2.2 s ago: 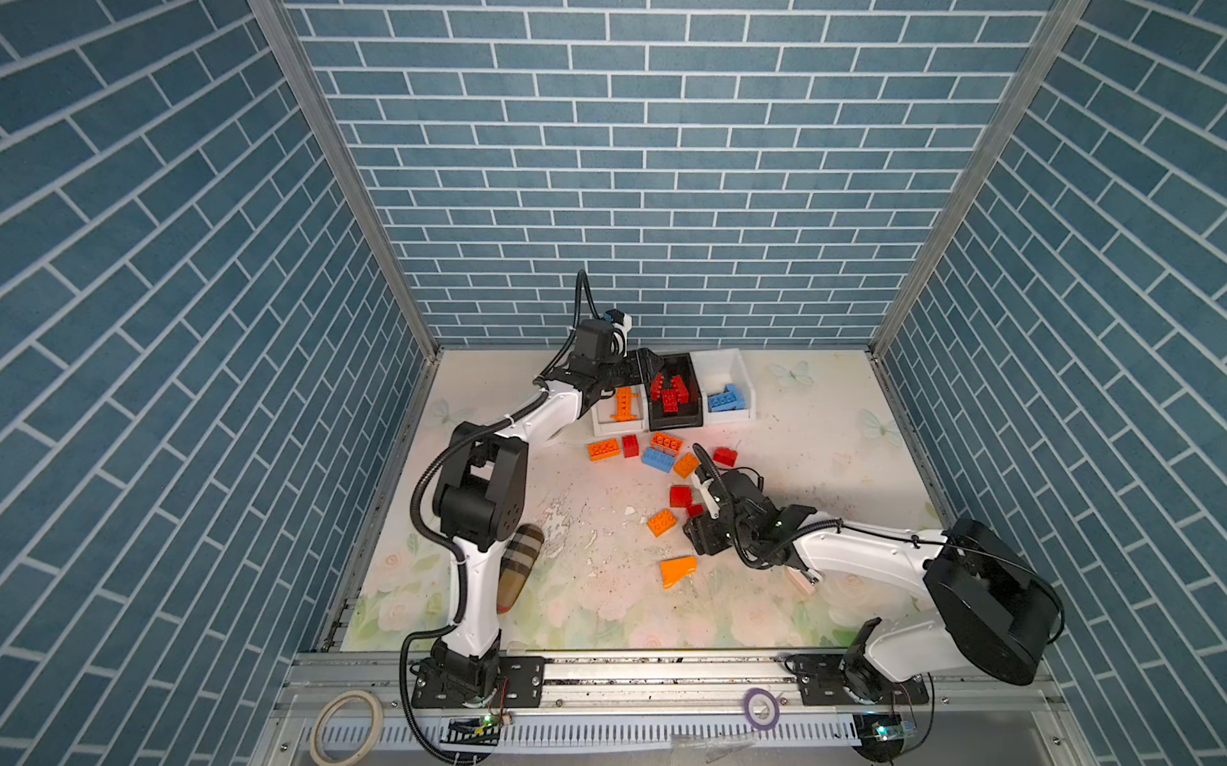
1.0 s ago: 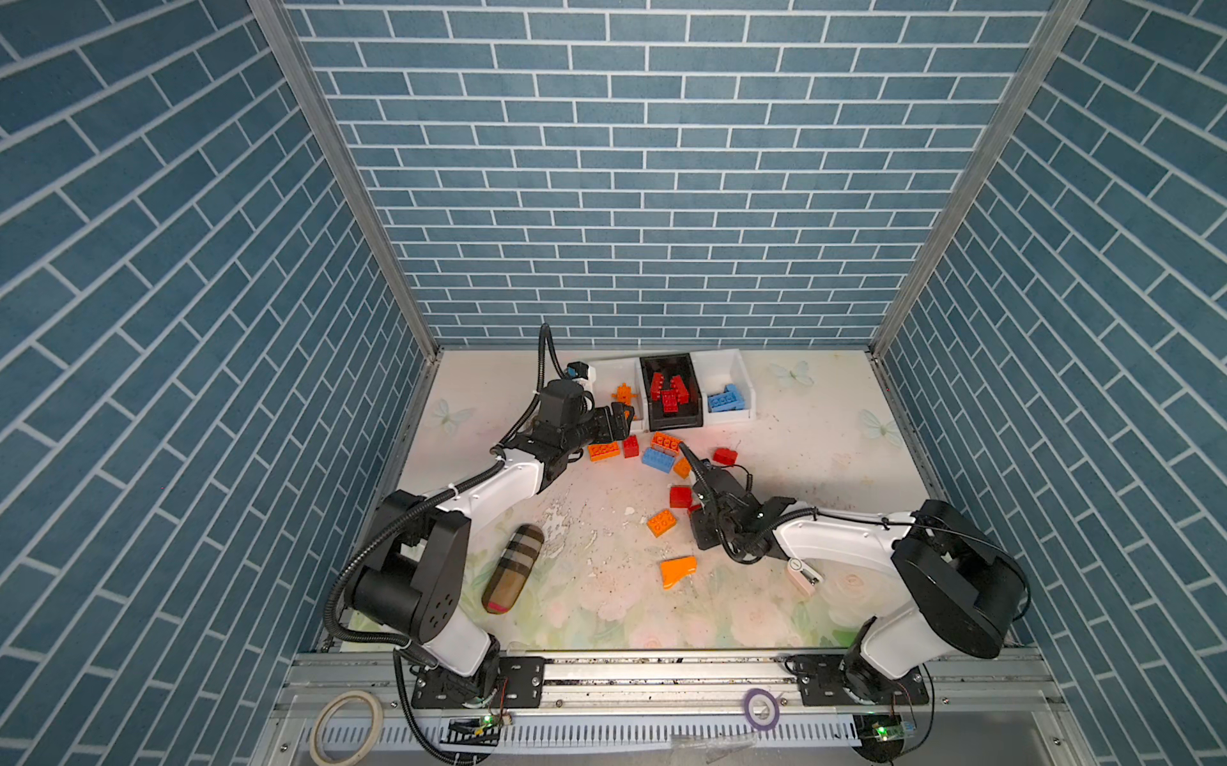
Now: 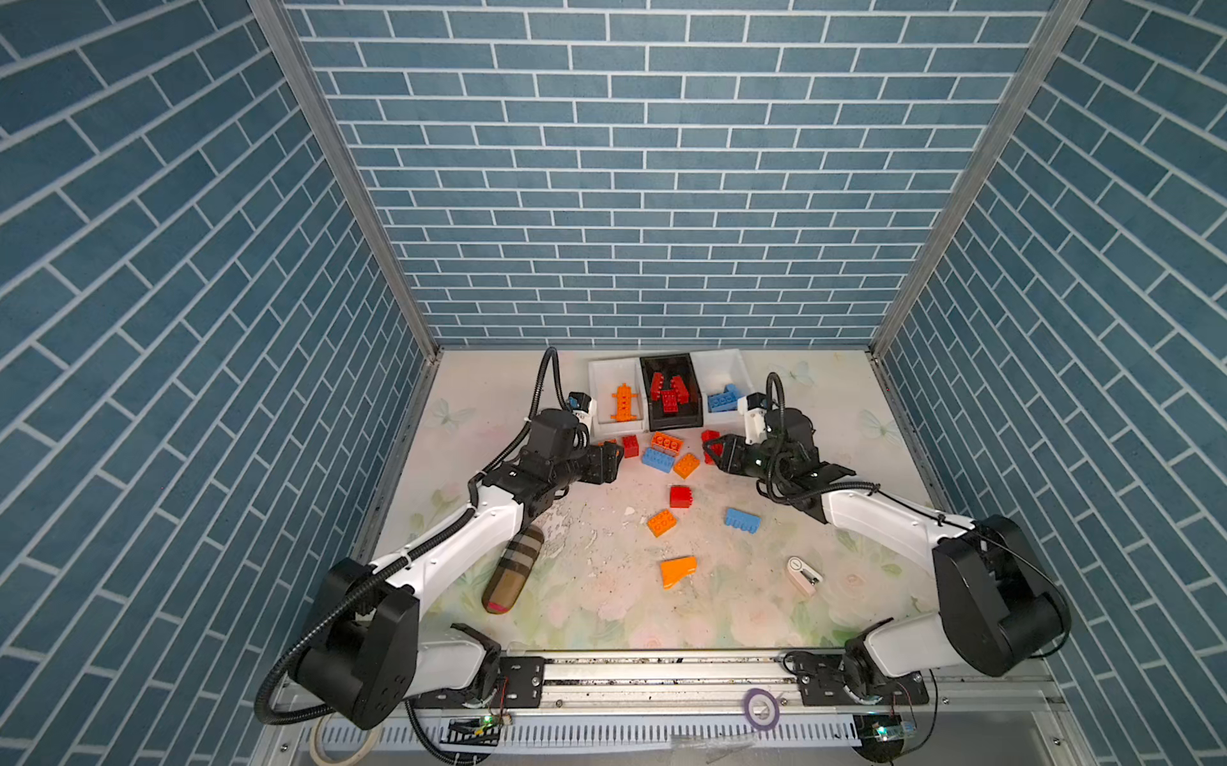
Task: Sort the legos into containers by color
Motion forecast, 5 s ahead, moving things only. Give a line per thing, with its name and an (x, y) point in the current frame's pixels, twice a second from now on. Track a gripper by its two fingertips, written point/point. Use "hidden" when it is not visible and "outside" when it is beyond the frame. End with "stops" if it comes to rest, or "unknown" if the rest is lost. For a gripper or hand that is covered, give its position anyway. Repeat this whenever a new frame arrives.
red lego brick: (709, 442) (694, 396) (683, 373) (677, 376) stops
robot's left gripper: (590, 447)/(623, 451) (576, 478)/(610, 484) (563, 489)/(600, 492) (570, 469)/(609, 467) (579, 452)/(616, 447) (585, 448)/(621, 443) (585, 449)/(616, 445) (584, 449)/(613, 446) (578, 433)/(608, 431) (592, 396)/(622, 399) (606, 386)/(635, 391)
robot's right gripper: (706, 445)/(716, 447) (689, 397)/(695, 402) (678, 369)/(684, 376) (676, 368)/(689, 379) (691, 386)/(706, 397) (702, 407)/(718, 418) (706, 417)/(722, 427) (712, 420)/(730, 428) (708, 448)/(727, 451) (692, 488)/(711, 483) (695, 516)/(716, 509)

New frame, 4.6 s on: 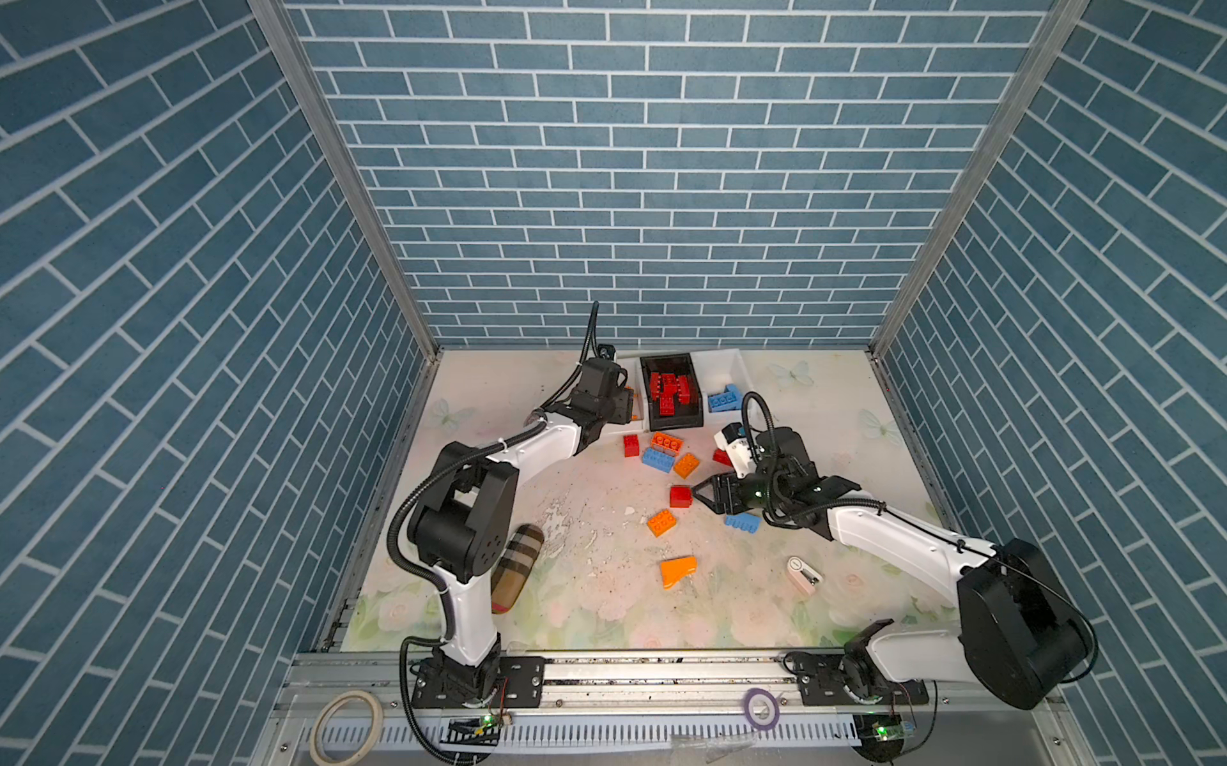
orange wedge lego: (677, 569) (677, 569) (677, 569) (677, 569) hidden hidden hidden hidden (674, 473) (658, 414) (639, 379)
robot's left gripper: (596, 393)/(626, 396) (607, 388)/(635, 393) (605, 392)/(636, 397) (601, 390)/(635, 395) (591, 405)/(626, 410) (580, 426)/(616, 429) (576, 440)/(612, 442) (574, 451)/(610, 454) (569, 467)/(604, 471) (567, 491)/(602, 495) (567, 509)/(602, 511)
robot's right gripper: (693, 492)/(713, 487) (695, 519)/(715, 511) (675, 560)/(704, 542) (667, 587)/(703, 567) (658, 579)/(696, 562) (658, 575)/(693, 560) (664, 566)/(693, 554) (671, 520)/(700, 515) (664, 469)/(689, 467) (644, 407)/(664, 407) (624, 371)/(641, 375)

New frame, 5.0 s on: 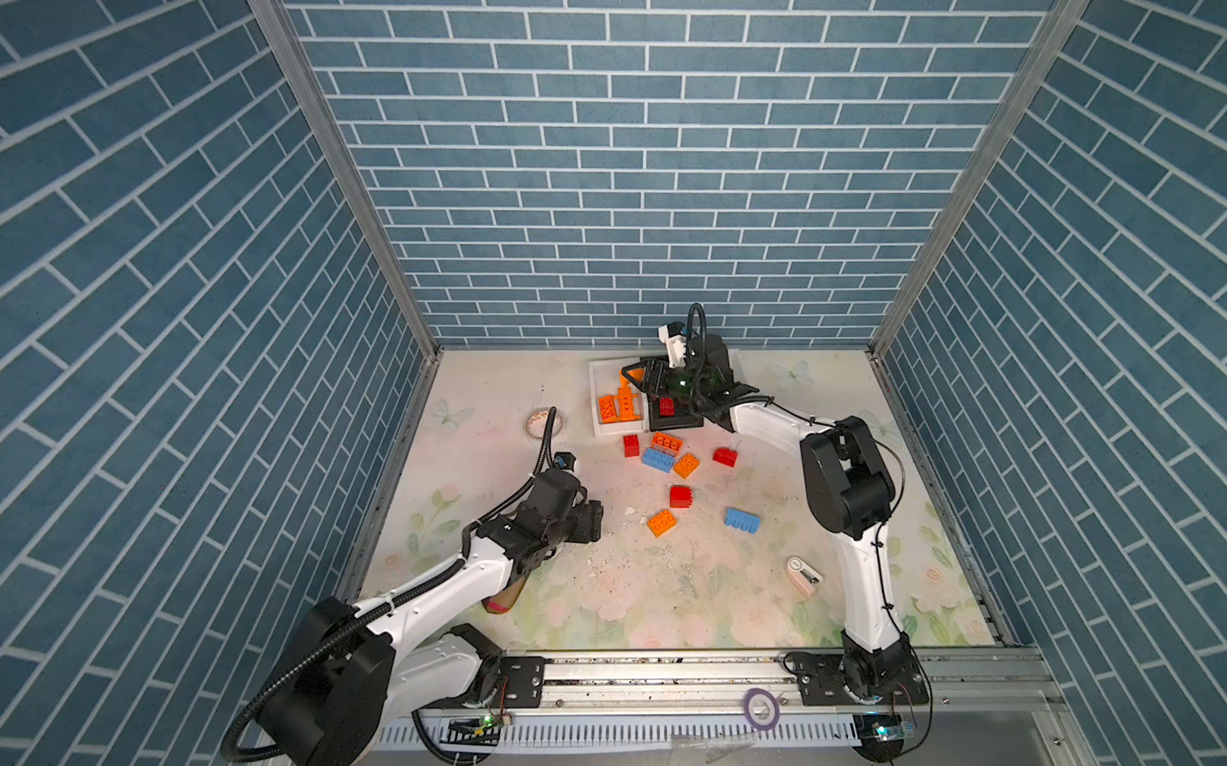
orange wedge lego: (638, 377) (627, 364) (622, 390) (619, 404) hidden hidden hidden hidden hidden hidden hidden
robot's left gripper: (567, 509)/(602, 512) (574, 520)/(608, 522) (577, 521)/(612, 523) (596, 488)/(630, 490) (610, 454)/(638, 455) (618, 434)/(643, 435) (622, 440)/(641, 442) (626, 440)/(640, 441) (637, 421)/(652, 422) (664, 387)/(678, 388) (679, 379)/(692, 380)
robot's right gripper: (623, 370)/(640, 373) (613, 359)/(630, 363) (611, 356)/(634, 360) (629, 373)/(653, 374) (668, 417)/(695, 416) (708, 453)/(739, 450) (720, 468)/(752, 466) (721, 472)/(753, 470) (731, 496)/(765, 498) (741, 509)/(778, 521) (740, 513)/(776, 527)

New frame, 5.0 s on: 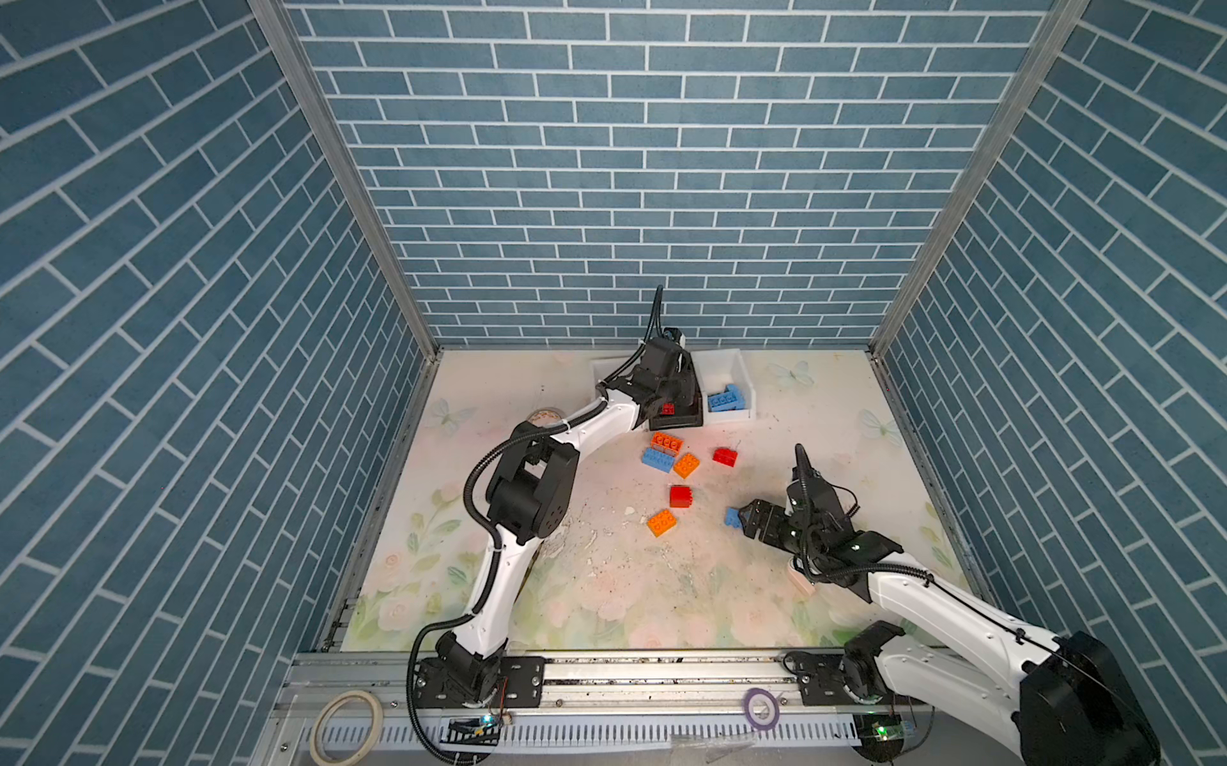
long blue lego brick: (742, 519) (742, 519) (742, 519) hidden hidden hidden hidden hidden (748, 442) (742, 409) (729, 377)
robot's left gripper: (679, 379)/(692, 380) (672, 386)/(690, 388) (669, 388)/(690, 391) (651, 411)/(673, 414) (639, 434)/(662, 436) (639, 437)/(662, 440) (640, 440)/(663, 444) (632, 453)/(655, 457) (620, 473)/(644, 478) (609, 492)/(634, 498) (608, 513)/(633, 522)
robot's right gripper: (740, 513)/(776, 527) (739, 513)/(775, 527) (731, 523)/(770, 538) (722, 514)/(762, 526) (718, 512)/(755, 523) (723, 512)/(754, 521) (721, 510)/(751, 519) (721, 491)/(748, 501) (737, 453)/(759, 466) (731, 405)/(749, 418) (717, 369)/(732, 382)

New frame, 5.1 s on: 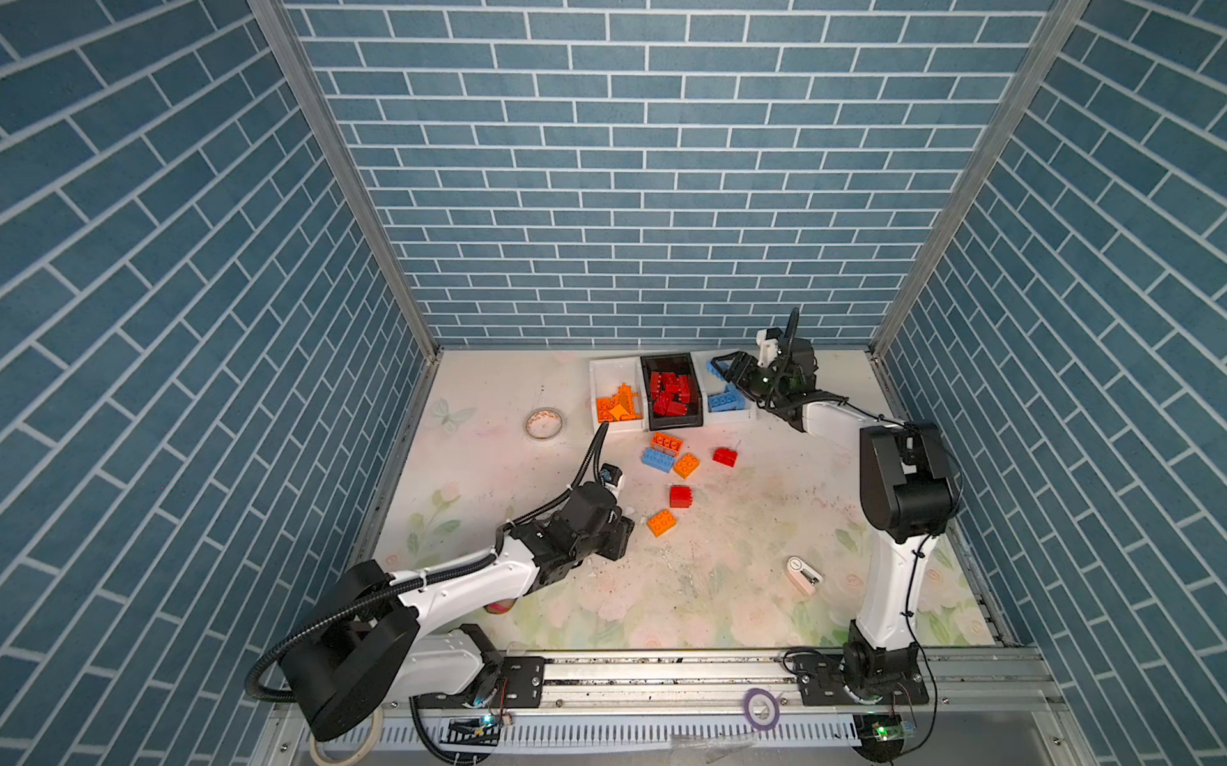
short orange lego brick: (661, 521) (661, 521) (661, 521) (663, 521) (665, 521) (663, 500) (643, 452) (621, 405) (613, 385) hidden hidden
robot's left gripper: (608, 517)/(633, 527) (622, 526)/(645, 539) (642, 521)/(664, 539) (656, 516)/(673, 533) (660, 520)/(671, 530) (661, 512)/(673, 522) (638, 461)/(650, 466) (618, 404)/(630, 405) (610, 380)/(621, 378) stops
robot's right gripper: (714, 361)/(729, 373) (716, 357)/(732, 372) (717, 355)/(735, 374) (728, 360)/(747, 378) (738, 377)/(758, 395) (740, 409)/(764, 420) (703, 456)/(728, 451) (671, 491)/(694, 476) (660, 502)/(683, 482) stops

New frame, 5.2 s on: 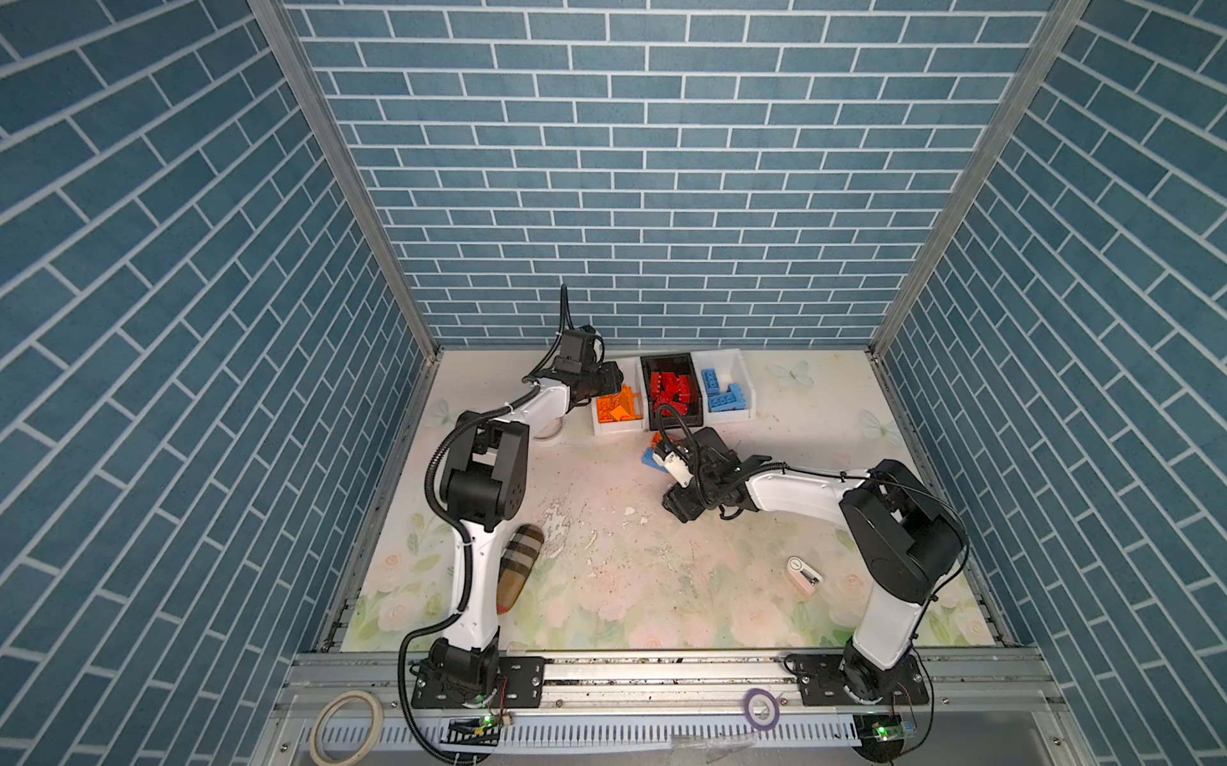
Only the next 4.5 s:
red lego brick: hidden hidden (677, 484) (684, 447) (686, 399) (682, 388) stops
robot's left gripper: (604, 379)/(622, 376) (598, 407)/(617, 405) (596, 434)/(616, 433) (603, 463)/(624, 467) (602, 478)/(625, 484) (604, 488)/(627, 496) (612, 487)/(638, 496) (635, 468)/(662, 481) (644, 458)/(672, 471) (647, 455)/(674, 468)
robot's right gripper: (664, 506)/(684, 487) (669, 506)/(683, 491) (667, 504)/(681, 489) (670, 453)/(686, 444) (676, 393)/(690, 392) (667, 366)/(681, 367) (664, 364)/(686, 367) (680, 379)/(704, 382) (702, 416)/(728, 418) (710, 424)/(737, 425)

